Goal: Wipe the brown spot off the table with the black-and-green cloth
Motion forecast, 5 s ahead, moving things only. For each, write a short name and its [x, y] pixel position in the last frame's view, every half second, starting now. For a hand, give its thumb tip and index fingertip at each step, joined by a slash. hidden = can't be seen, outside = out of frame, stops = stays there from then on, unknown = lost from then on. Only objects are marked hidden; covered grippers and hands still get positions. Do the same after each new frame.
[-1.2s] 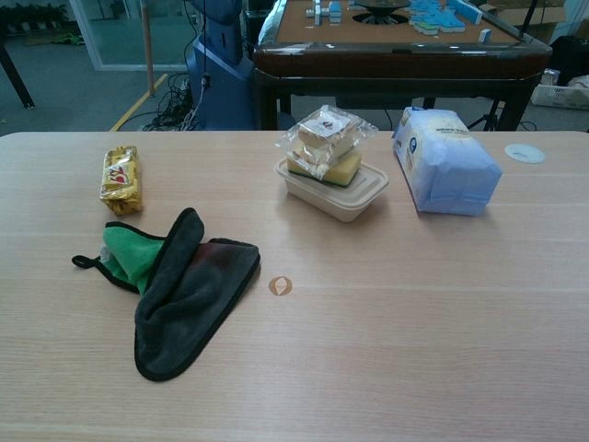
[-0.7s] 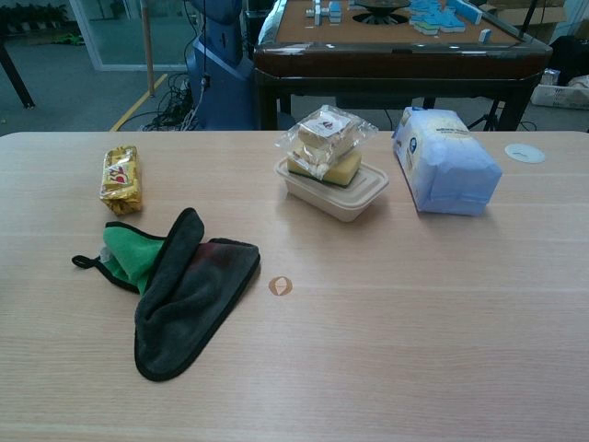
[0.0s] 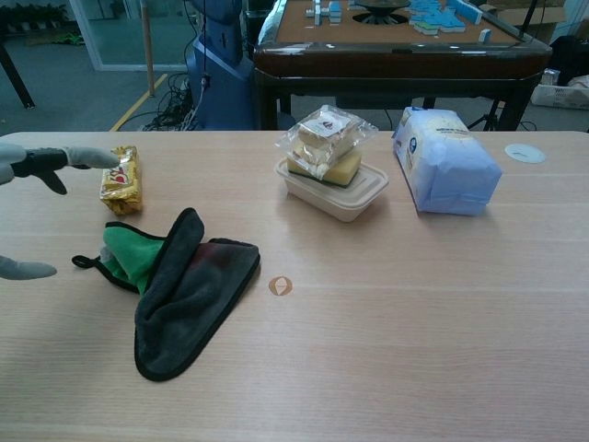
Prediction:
black-and-green cloth: [177, 290] [177, 290] [177, 290] [170, 297] [168, 297] [219, 295] [271, 305] [255, 296] [233, 280] [248, 287] [282, 299]
five-fingered robot hand: [55, 271]/[119, 162] [135, 309]/[193, 215] [161, 316]/[211, 233] [170, 318]/[199, 263] [186, 289]/[190, 258] [244, 271]/[241, 248] [299, 282]/[297, 258] [276, 279]/[275, 255] [255, 273]/[256, 249] [282, 296]/[286, 269] [322, 322]/[330, 293]

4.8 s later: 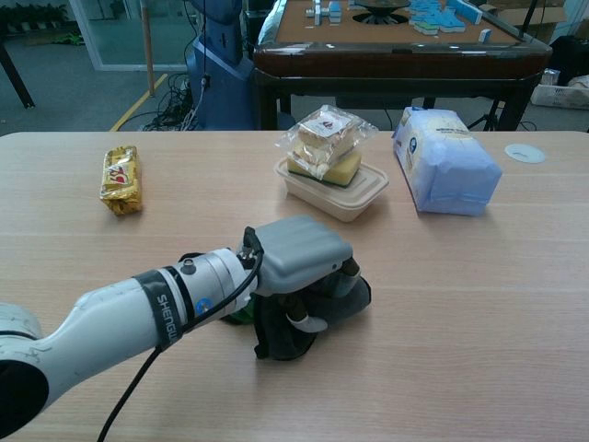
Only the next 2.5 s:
black-and-green cloth: [283, 300] [282, 296] [217, 268] [180, 253] [173, 251] [174, 251]
five-fingered robot hand: [326, 325]/[333, 295] [318, 318]/[325, 291] [258, 273]/[261, 246] [209, 242]/[222, 211] [170, 220]/[197, 161] [80, 211]/[106, 128]

